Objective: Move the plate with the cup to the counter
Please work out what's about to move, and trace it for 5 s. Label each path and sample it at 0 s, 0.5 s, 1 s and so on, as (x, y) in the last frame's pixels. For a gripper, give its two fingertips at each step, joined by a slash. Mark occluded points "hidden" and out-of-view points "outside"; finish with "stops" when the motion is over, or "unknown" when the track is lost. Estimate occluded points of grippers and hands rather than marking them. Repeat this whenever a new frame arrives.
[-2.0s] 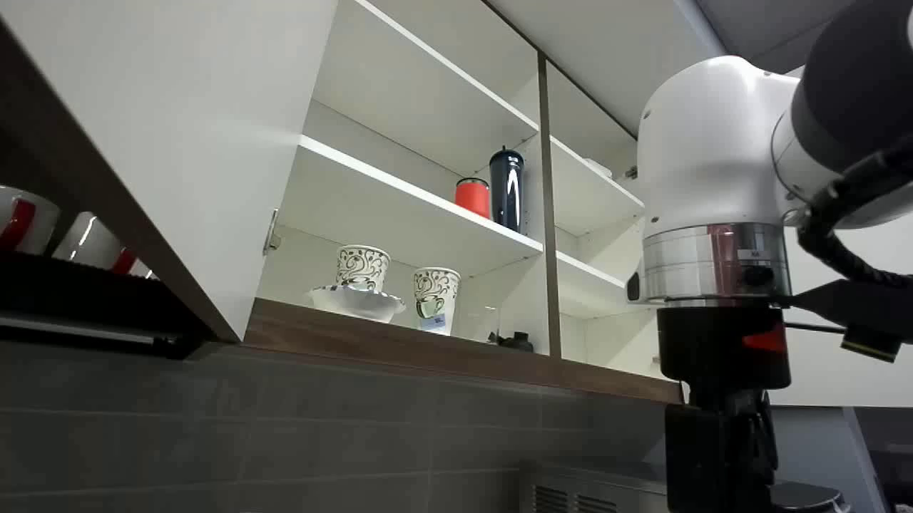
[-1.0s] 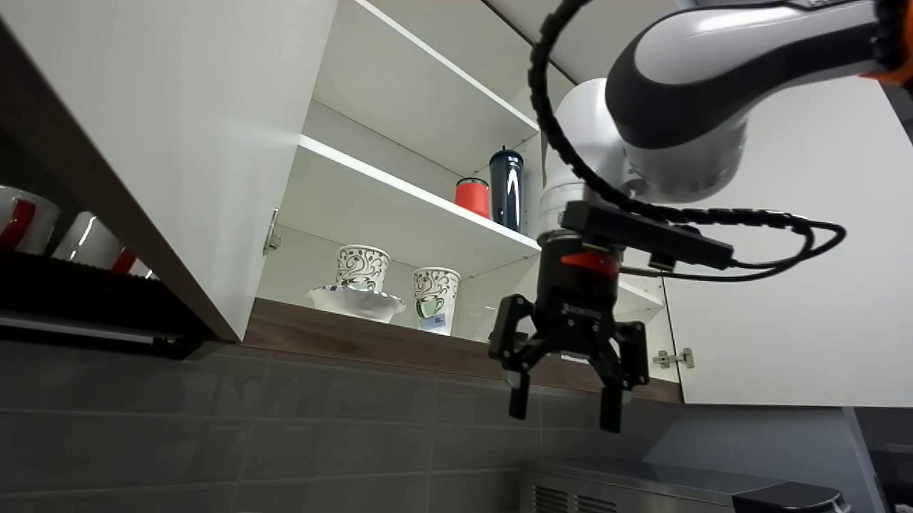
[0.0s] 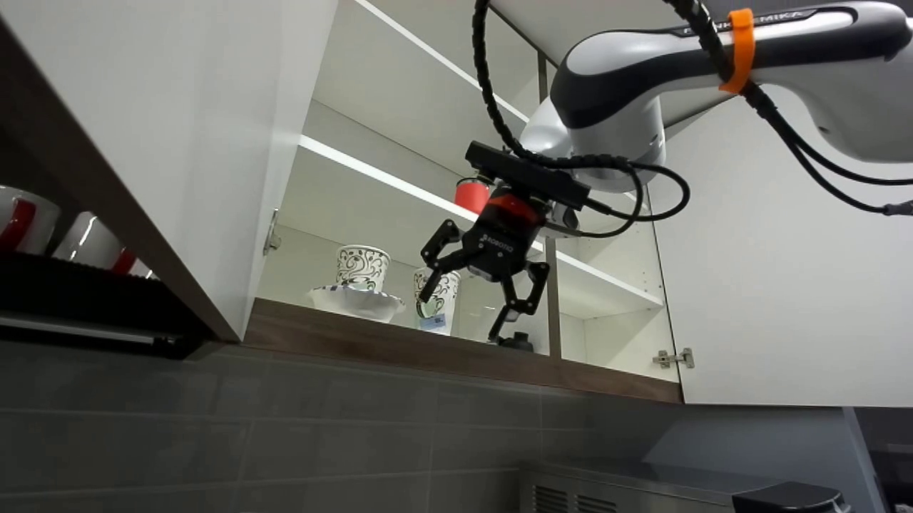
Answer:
gripper: (490, 337)/(426, 303) (434, 311)/(398, 268) (401, 309)/(380, 276) (403, 312)/(378, 267) (390, 309)/(379, 288) (391, 301)/(390, 300) (392, 300)/(391, 299) (392, 289)/(391, 289) (395, 284)/(395, 283) (396, 299)/(394, 294) (399, 314)/(390, 288)

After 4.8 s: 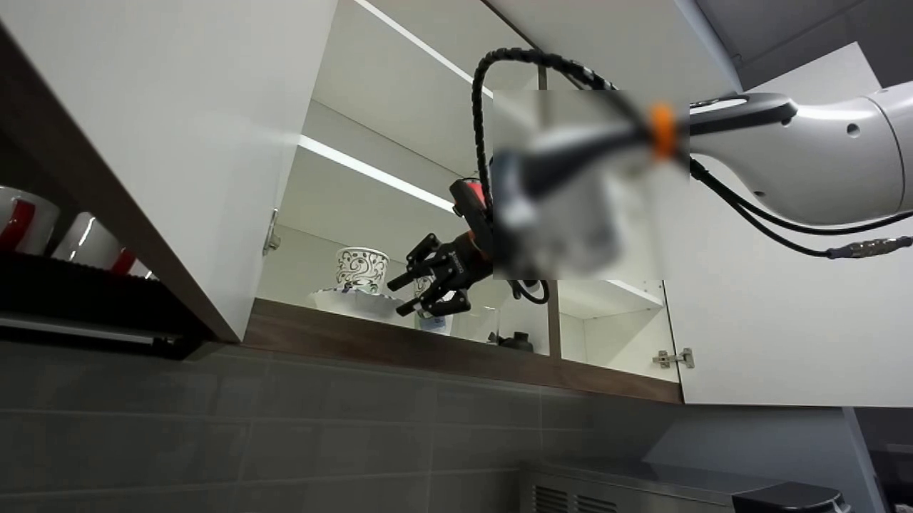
paper plate with patterned rim: (357, 306) (355, 305) (355, 303) (356, 300) (364, 279) (386, 275) (405, 301) (419, 341) (434, 382) (435, 388) (455, 470)
paper cup with swirl pattern: (359, 281) (359, 280) (367, 277) (369, 273) (378, 252) (399, 244) (419, 265) (432, 301) (444, 336) (445, 342) (461, 424)
gripper: (398, 312)/(390, 290) (393, 309)/(390, 300) (389, 313)/(389, 312) (390, 307)/(390, 307) (402, 285)/(401, 284) (429, 278)/(429, 277) (458, 301)/(457, 300) (490, 360)/(489, 359) (496, 370)/(495, 369) (496, 371)/(495, 370) (518, 456)/(517, 455)

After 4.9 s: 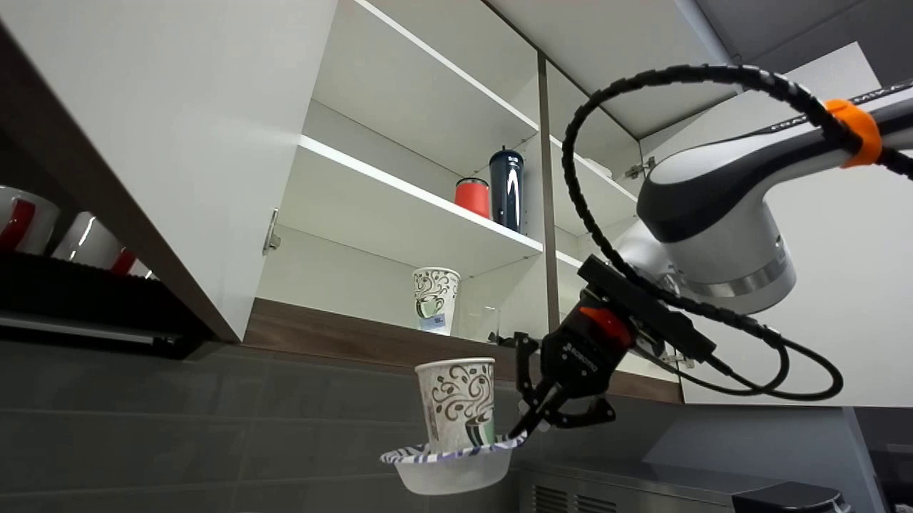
paper plate with patterned rim: (454, 465) (466, 509) hidden hidden hidden hidden hidden hidden hidden hidden hidden
paper cup with swirl pattern: (459, 416) (473, 477) hidden hidden hidden hidden hidden hidden hidden hidden hidden
gripper: (515, 444)/(514, 443) (524, 512)/(523, 511) outside outside outside outside outside outside outside outside outside

